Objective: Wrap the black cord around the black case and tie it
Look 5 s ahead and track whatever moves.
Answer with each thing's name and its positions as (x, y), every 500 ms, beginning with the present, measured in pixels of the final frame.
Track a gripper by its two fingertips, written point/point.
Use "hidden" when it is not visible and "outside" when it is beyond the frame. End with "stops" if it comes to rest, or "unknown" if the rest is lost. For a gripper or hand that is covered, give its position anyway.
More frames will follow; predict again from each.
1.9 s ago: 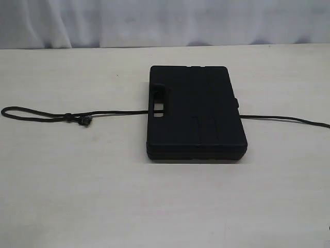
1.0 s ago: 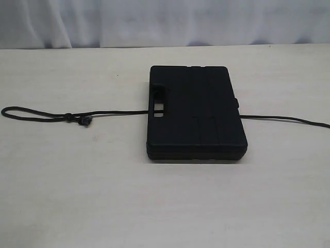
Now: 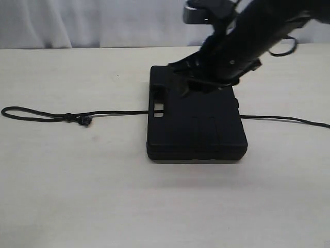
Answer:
black case: (195, 112) (195, 112) (195, 112) (195, 110) (196, 105) (197, 100) (196, 96) (191, 93) (189, 88) (189, 81) (185, 83)
black cord: (143, 112) (143, 112) (143, 112) (142, 112) (138, 113) (134, 113) (130, 114) (126, 114) (131, 113) (142, 111) (146, 110)
robot's right gripper: (178, 93)/(202, 90) (133, 105)/(155, 100) (139, 115)/(160, 110) (139, 117)/(158, 113) (151, 118)/(158, 116) (157, 101)/(165, 99) (165, 73)/(176, 71) (165, 61)/(175, 63) (187, 58)/(197, 60) (183, 45)/(193, 49) (164, 48)/(172, 55)

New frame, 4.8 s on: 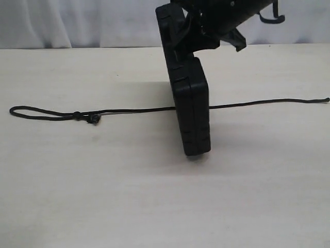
black case: (186, 81) (184, 85) (184, 88) (188, 87) (192, 86) (196, 85) (201, 85) (197, 85) (192, 86) stops
robot's right gripper: (171, 45)/(180, 50) (174, 48)/(180, 55) (179, 49)/(186, 56) (192, 50)/(201, 55) (195, 49)/(204, 53) (197, 49)/(205, 53) (203, 58)/(217, 62) (202, 42)/(215, 45) (206, 52)/(221, 53) (207, 40)/(221, 41) (188, 47)/(207, 42)

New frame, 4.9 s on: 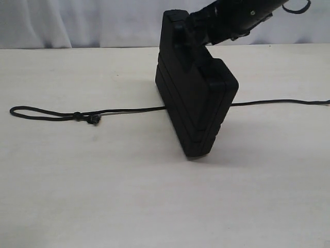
black case: (193, 86) (193, 86) (193, 86) (194, 85) (194, 85) (194, 85) (206, 90) (209, 91) stops
black cord: (146, 110) (146, 110) (146, 110) (146, 110) (146, 110) (146, 110) (157, 111) (161, 112) stops
robot's right gripper: (193, 43)/(212, 41) (185, 59)/(202, 53) (183, 49)/(200, 43) (184, 58)/(200, 52) (185, 48)/(201, 42) (187, 48)/(199, 44) (209, 51)/(222, 50) (206, 52)/(219, 51) (202, 53)/(216, 53) (202, 68)/(217, 67) (200, 64)/(216, 63)

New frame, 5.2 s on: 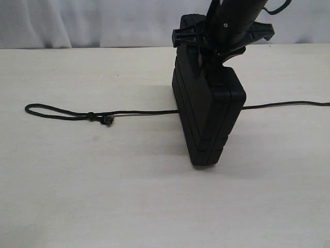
robot's left gripper: outside outside outside outside outside outside outside outside (45, 67)/(45, 67) (89, 114)/(93, 130) (83, 102)/(89, 125)

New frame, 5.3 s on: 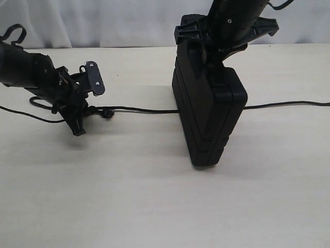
black cord: (162, 111) (165, 115) (168, 120) (168, 120) (168, 120) (168, 120) (177, 116) (176, 116) (176, 116) (178, 116) (184, 107)
robot's left gripper: (85, 108)/(88, 118) (97, 135)/(97, 135) (117, 127)/(131, 129) (108, 129)/(123, 140) (111, 125)/(128, 136) (109, 138)/(125, 146) (127, 124)/(132, 123) (108, 106)/(127, 113) (125, 119)/(112, 131) (120, 125)/(117, 128) (118, 102)/(119, 106)

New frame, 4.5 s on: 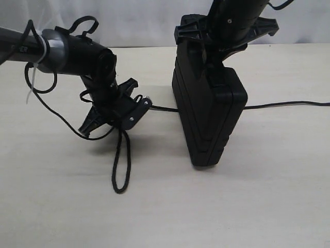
black cord: (178, 116) (184, 107) (189, 100) (195, 96) (198, 94) (201, 92) (208, 90) (218, 93) (224, 95) (225, 96) (227, 97)
robot's left gripper: (120, 125)/(117, 128) (118, 102)/(119, 106) (118, 88)/(120, 91) (131, 77)/(133, 80) (129, 66)/(132, 69) (143, 66)/(146, 69) (153, 51)/(157, 54) (173, 57)/(176, 61) (185, 61)/(188, 65) (186, 59)/(192, 66) (174, 62)/(183, 82)

